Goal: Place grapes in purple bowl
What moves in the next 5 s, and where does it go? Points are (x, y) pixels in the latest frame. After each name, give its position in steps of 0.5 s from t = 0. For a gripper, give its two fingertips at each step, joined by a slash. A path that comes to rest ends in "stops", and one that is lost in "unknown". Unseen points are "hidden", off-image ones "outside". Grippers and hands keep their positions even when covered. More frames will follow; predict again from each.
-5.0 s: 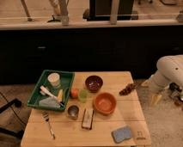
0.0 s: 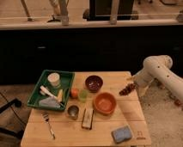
robot's right gripper: (140, 96)/(127, 81) (138, 95)/(126, 79) (136, 94)/(126, 79) (136, 95)/(126, 80) (135, 97)/(127, 81) (135, 97)/(127, 81) (134, 97)/(127, 82) (133, 98)/(127, 82) (133, 98)/(127, 82) stops

